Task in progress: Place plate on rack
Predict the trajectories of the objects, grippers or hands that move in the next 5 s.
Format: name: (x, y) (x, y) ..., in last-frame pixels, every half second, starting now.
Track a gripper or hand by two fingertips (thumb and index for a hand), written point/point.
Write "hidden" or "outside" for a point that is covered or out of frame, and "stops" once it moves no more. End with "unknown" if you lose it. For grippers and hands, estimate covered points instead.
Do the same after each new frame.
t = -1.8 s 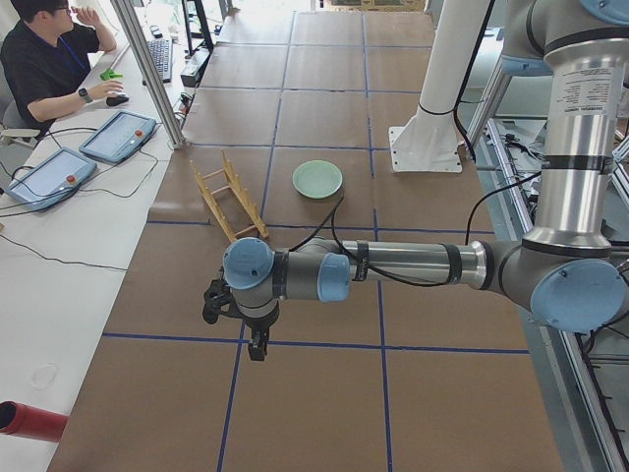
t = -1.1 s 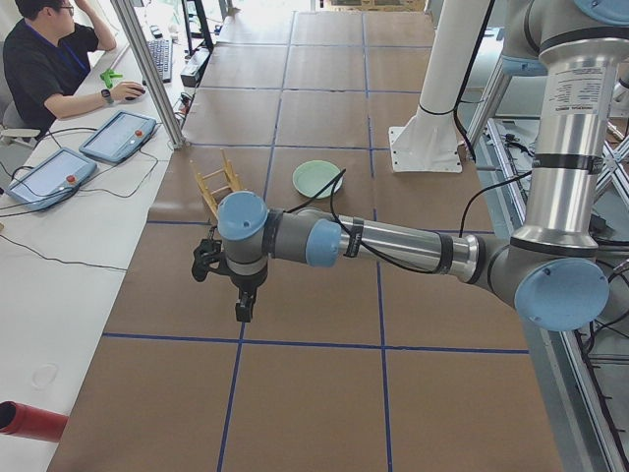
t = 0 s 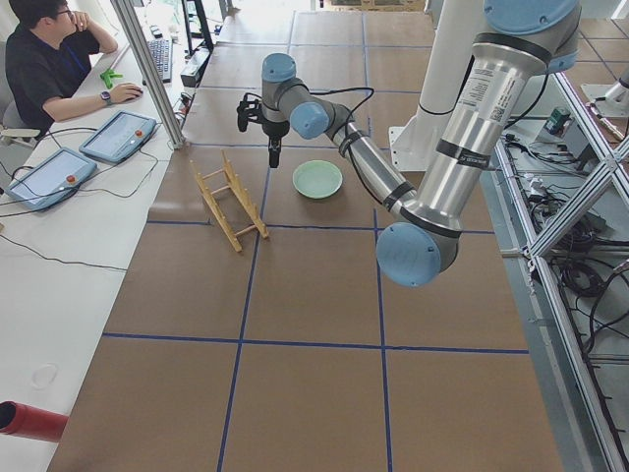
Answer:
light green plate: (317, 179) (317, 179) (317, 179) (317, 179) (317, 179) (317, 179) (317, 179) (317, 179) (317, 179) (315, 172) (313, 163)
robot's left gripper: (274, 167)/(276, 144) (295, 149)/(296, 129) (311, 157)/(310, 140) (319, 166)/(319, 151) (319, 170)/(319, 155) (319, 172)/(319, 157) (320, 170)/(320, 161) (321, 169)/(321, 162) (323, 168)/(324, 163) (324, 165)/(324, 163) (313, 144)/(313, 143)

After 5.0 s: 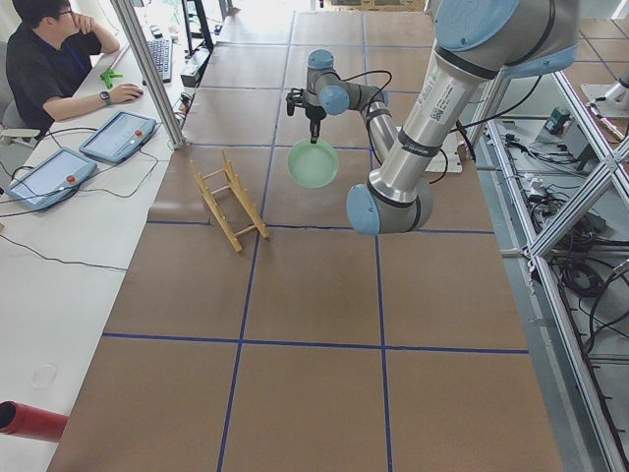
light green plate: (313, 163) (281, 136) (251, 111) (235, 114) (219, 118) (202, 126) (201, 134) (201, 140) (200, 146) (204, 152) (208, 156)
robot's left gripper: (313, 143)/(313, 143) (278, 108)/(278, 108) (253, 84)/(253, 83) (235, 79)/(235, 78) (219, 87)/(219, 86) (201, 99)/(201, 98) (202, 108)/(202, 107) (200, 114)/(199, 113) (200, 121)/(199, 120) (205, 127)/(205, 126) (207, 132)/(207, 131)

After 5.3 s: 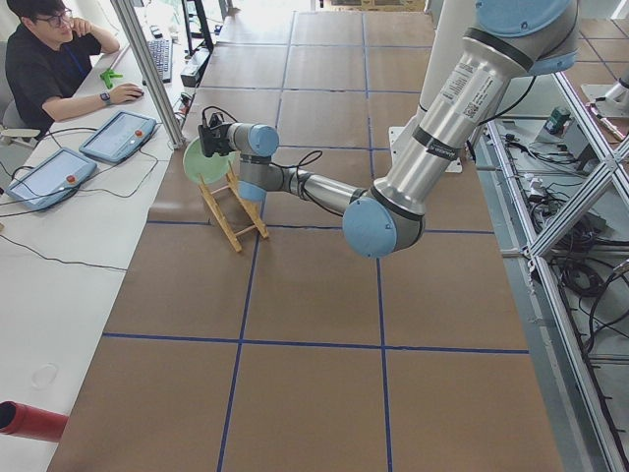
hand on the left: (74, 30)/(69, 21) (73, 33)/(67, 24) (73, 32)/(67, 22) (73, 30)/(68, 21) (73, 30)/(68, 21) (74, 30)/(70, 20) (76, 28)/(71, 18) (75, 26)/(70, 16) (74, 24)/(68, 14) (98, 28)/(98, 21) (126, 34)/(133, 29)
hand on the right: (133, 88)/(143, 90) (133, 88)/(143, 90) (133, 88)/(143, 90) (133, 88)/(143, 90) (133, 88)/(143, 90) (133, 88)/(143, 90) (133, 88)/(143, 90) (125, 83)/(135, 85) (115, 76)/(126, 79) stops
robot's left gripper: (209, 134)/(209, 133) (211, 142)/(209, 134) (213, 153)/(210, 126) (215, 159)/(217, 130) (220, 171)/(228, 145) (208, 201)/(224, 180) (220, 261)/(236, 236) (255, 339)/(267, 305) (273, 357)/(281, 321) (280, 352)/(286, 316) (282, 352)/(288, 316)

